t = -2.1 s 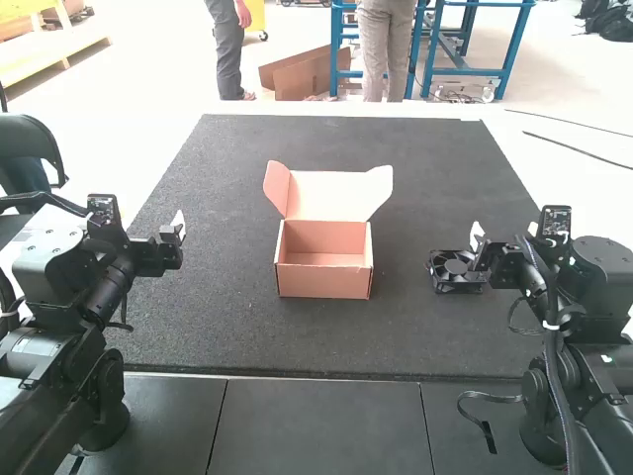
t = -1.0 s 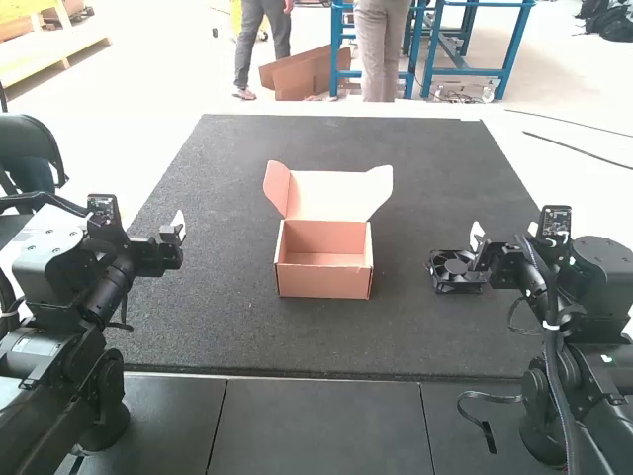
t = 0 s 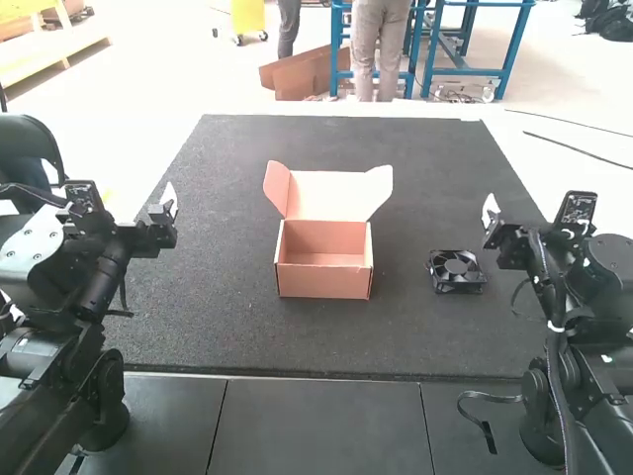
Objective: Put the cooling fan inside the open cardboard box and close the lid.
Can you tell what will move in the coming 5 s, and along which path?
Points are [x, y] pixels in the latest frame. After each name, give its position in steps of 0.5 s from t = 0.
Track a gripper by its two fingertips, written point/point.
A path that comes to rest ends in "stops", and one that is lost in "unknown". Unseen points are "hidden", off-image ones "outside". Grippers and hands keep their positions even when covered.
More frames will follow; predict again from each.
black cooling fan: [457, 271] [457, 271] [457, 271] [457, 271] [457, 271] [457, 271] [457, 271] [457, 271] [459, 271] [464, 245] [449, 193]
robot's left gripper: [114, 190]/[170, 186] [101, 148]/[160, 142] [126, 157]/[182, 153] [136, 172]/[190, 170] [141, 172]/[195, 172] [150, 173]/[203, 176] stops
robot's right gripper: [491, 203]/[547, 204] [505, 160]/[565, 164] [497, 158]/[552, 167] [478, 218]/[528, 222] [490, 244]/[537, 244] [480, 253]/[523, 253] [476, 262]/[517, 262] [473, 267]/[514, 268] [484, 270]/[484, 270] [481, 268]/[481, 268] [479, 196]/[479, 196]

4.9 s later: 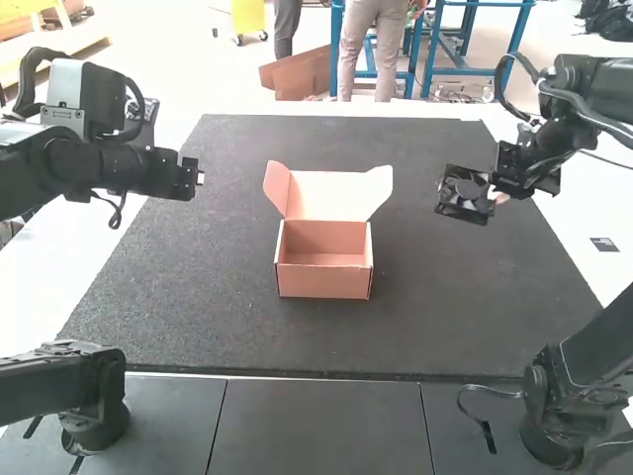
black cooling fan: [466, 195] [380, 185] [331, 216] [328, 231] [325, 245] [322, 260] stops
robot's left gripper: [148, 170]/[201, 172] [147, 174]/[201, 177] [145, 176]/[199, 179] [145, 177]/[199, 179] [142, 175]/[196, 178] [146, 167]/[200, 169] [163, 175]/[213, 177] [181, 164]/[228, 166] [207, 159]/[249, 162] [227, 161]/[268, 165] [239, 163]/[279, 167]
robot's right gripper: [491, 199]/[491, 199] [408, 189]/[408, 189] [359, 217]/[359, 217] [345, 224]/[345, 224] [345, 242]/[348, 242] [314, 176]/[353, 189] [355, 148]/[396, 153] [358, 149]/[399, 151] [382, 151]/[423, 152] [371, 164]/[409, 166] [371, 170]/[399, 173]

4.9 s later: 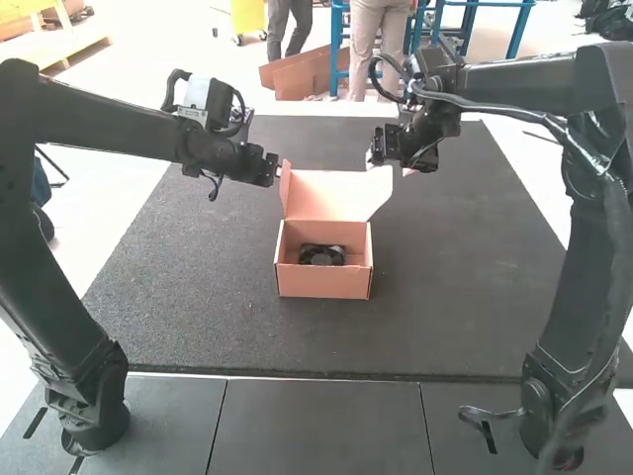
robot's left gripper: [238, 163]/[279, 167] [239, 164]/[279, 168] [239, 165]/[279, 169] [238, 165]/[279, 169] [244, 169]/[284, 173] [249, 172]/[290, 177] [242, 177]/[285, 182] [238, 191]/[280, 196] [242, 197]/[284, 203] [242, 207]/[283, 213] [227, 218]/[270, 226]
robot's right gripper: [370, 166]/[402, 169] [377, 172]/[390, 173] [383, 171]/[385, 171] [372, 168]/[372, 168] [374, 170]/[374, 170] [365, 182]/[365, 182] [367, 191]/[367, 191] [370, 205]/[370, 205] [370, 213]/[370, 213] [371, 230]/[371, 230] [363, 242]/[376, 242]

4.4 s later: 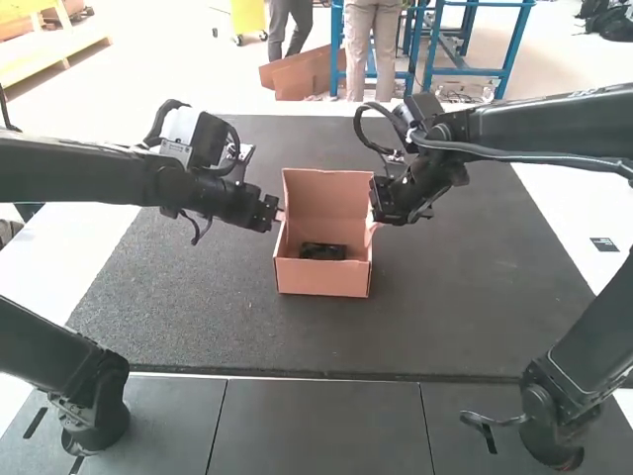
cardboard box with hinged lid: [324, 233] [325, 236] [325, 239] [325, 242] [325, 244] [325, 251] [325, 259] stops
robot's left gripper: [243, 204]/[284, 210] [232, 218]/[274, 225] [206, 190]/[253, 196] [231, 146]/[278, 152] [274, 155]/[319, 165] [282, 179]/[325, 192] [287, 223]/[327, 240] [287, 236]/[325, 255] [264, 103]/[313, 111] [219, 126]/[267, 132] [166, 148]/[216, 149]
robot's right gripper: [370, 225]/[370, 225] [369, 242]/[371, 242] [351, 210]/[390, 212] [400, 156]/[444, 157] [442, 176]/[490, 178] [452, 186]/[501, 190] [449, 192]/[497, 196] [449, 192]/[497, 199] [448, 152]/[496, 156] [464, 120]/[515, 119] [478, 158]/[533, 154]

